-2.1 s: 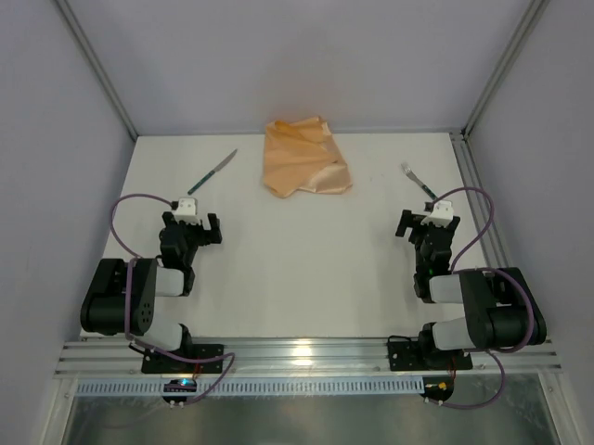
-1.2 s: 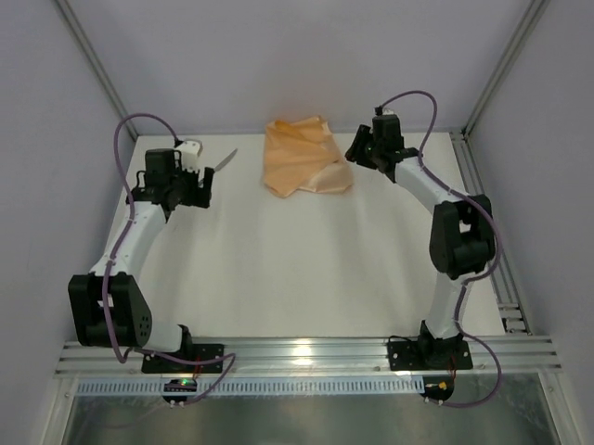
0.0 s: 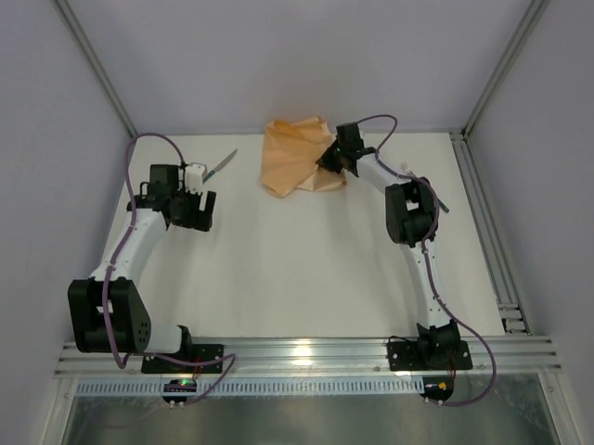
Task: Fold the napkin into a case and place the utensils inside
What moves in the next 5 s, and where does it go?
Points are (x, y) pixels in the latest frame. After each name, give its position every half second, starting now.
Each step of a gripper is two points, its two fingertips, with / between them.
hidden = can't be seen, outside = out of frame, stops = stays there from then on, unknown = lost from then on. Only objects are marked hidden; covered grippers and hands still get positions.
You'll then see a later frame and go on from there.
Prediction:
peach cloth napkin: (300, 158) (285, 178) (264, 209) (270, 263) (270, 265) (270, 267) (270, 267) (275, 238) (283, 198) (293, 180) (297, 198)
robot's left gripper: (185, 218)/(211, 224) (173, 196)/(204, 204) (188, 184)/(216, 195) (235, 252)/(246, 269) (231, 257)/(241, 267) (230, 256)/(240, 267) (228, 261)/(239, 271) (238, 270)/(242, 273) (213, 198)/(213, 198) (158, 203)/(158, 203) (178, 157)/(178, 157)
robot's right gripper: (316, 164)/(316, 164) (224, 124)/(224, 124) (316, 103)/(316, 103) (327, 216)/(327, 216) (328, 213)/(328, 213) (328, 214)/(328, 214) (328, 214)/(328, 214) (329, 213)/(329, 213) (334, 155)/(334, 155) (390, 158)/(390, 158) (361, 120)/(361, 120)

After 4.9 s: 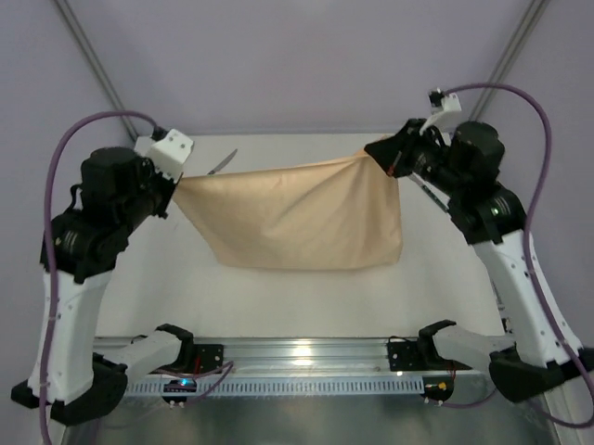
peach cloth napkin: (301, 215) (283, 141) (292, 135) (301, 218) (303, 240) (302, 247) (299, 240) (298, 238) (294, 236) stops
robot's left gripper: (169, 181)/(169, 181) (176, 91)/(176, 91) (193, 144)/(193, 144) (216, 252)/(216, 252) (217, 272)/(217, 272) (214, 246)/(214, 246) (214, 223)/(214, 223) (215, 222)/(215, 222) (211, 221)/(211, 221) stops
robot's right gripper: (368, 145)/(368, 145) (355, 51)/(355, 51) (369, 131)/(369, 131) (378, 240)/(378, 240) (375, 257)/(375, 257) (366, 232)/(366, 232) (354, 204)/(354, 204) (351, 196)/(351, 196) (347, 192)/(358, 197) (365, 177)/(377, 180) (351, 201)/(359, 202)

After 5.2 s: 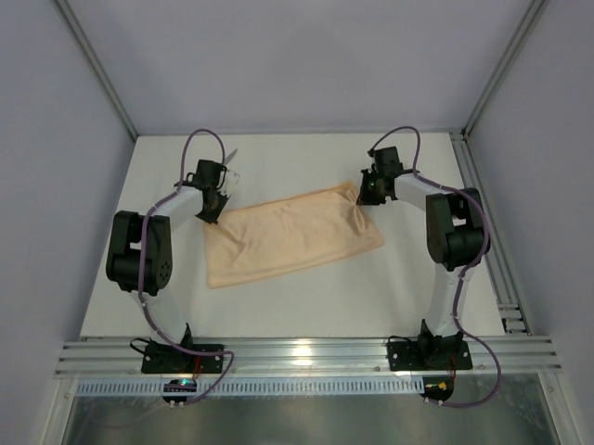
peach cloth napkin: (291, 235) (289, 244) (286, 253) stops
robot's right gripper: (358, 204)/(358, 204) (360, 240)/(370, 242) (365, 218)/(369, 218) (363, 226)/(368, 227) (364, 227)/(364, 227) (363, 225)/(366, 226) (360, 227)/(366, 227) (360, 229)/(368, 230) (365, 229)/(365, 229) (364, 226)/(364, 226) (361, 213)/(361, 213)

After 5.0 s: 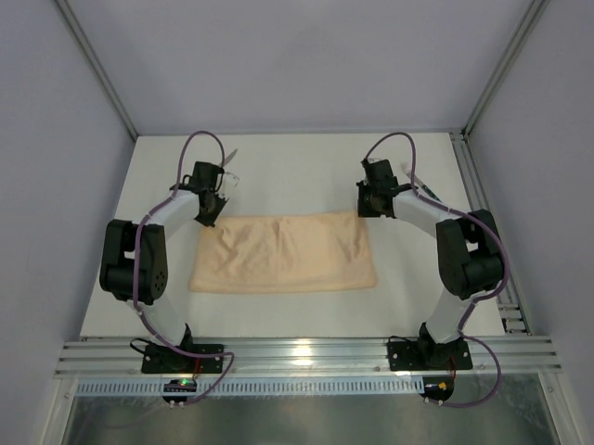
robot's left gripper: (206, 222)/(206, 222) (207, 223)/(207, 223) (205, 223)/(205, 223) (202, 220)/(204, 221) (195, 212)/(200, 215) (200, 213)/(205, 215) (199, 217)/(204, 219) (201, 218)/(206, 220) (206, 245)/(211, 249) (199, 279)/(204, 284) (198, 282)/(203, 287)
robot's right gripper: (361, 213)/(361, 213) (361, 215)/(361, 215) (360, 214)/(360, 214) (359, 210)/(359, 210) (355, 211)/(355, 211) (355, 211)/(355, 211) (355, 206)/(355, 206) (360, 213)/(361, 213) (356, 223)/(366, 222) (365, 279)/(365, 279) (372, 277)/(372, 277)

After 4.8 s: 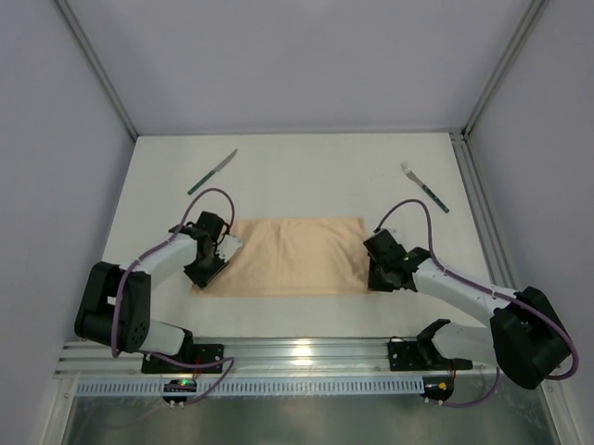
peach cloth napkin: (284, 258) (284, 258) (281, 250) (287, 219) stops
robot's left gripper: (198, 283)/(202, 287) (203, 263)/(209, 269) (204, 241)/(209, 245) (214, 210)/(219, 214) (207, 244)/(212, 248) (205, 243)/(210, 247) (204, 242)/(209, 245) (220, 226)/(225, 229) (237, 247)/(237, 247) (211, 252)/(211, 252) (199, 253)/(199, 253)
robot's right gripper: (372, 287)/(372, 287) (351, 262)/(351, 262) (355, 238)/(355, 238) (358, 207)/(358, 207) (305, 229)/(305, 229) (330, 243)/(330, 243) (359, 243)/(359, 243) stops

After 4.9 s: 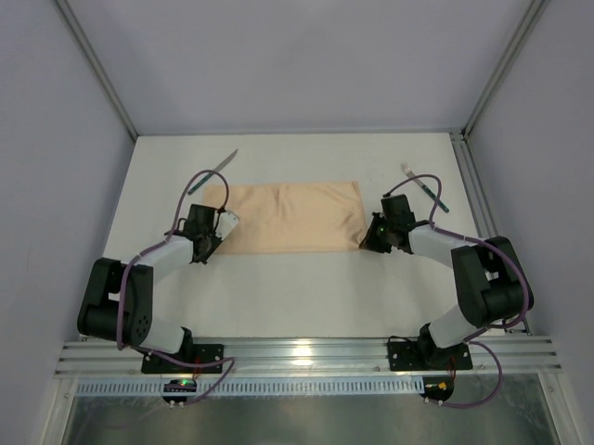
peach cloth napkin: (284, 219) (285, 219) (286, 220) (289, 222) (292, 224) (289, 225) (266, 224) (255, 224) (252, 225) stops
robot's left gripper: (199, 252)/(199, 252) (199, 240)/(199, 240) (196, 250)/(196, 250) (197, 251)/(197, 251) (197, 252)/(197, 252) (200, 249)/(201, 249) (201, 251)/(202, 251) (204, 249)/(205, 249) stops
robot's right gripper: (362, 246)/(362, 246) (368, 237)/(371, 238) (365, 247)/(377, 251) (363, 242)/(368, 245) (367, 246)/(367, 246) (371, 248)/(371, 248) (272, 223)/(272, 223) (232, 236)/(232, 236) (218, 241)/(218, 241) (216, 243)/(216, 243) (209, 244)/(219, 244)

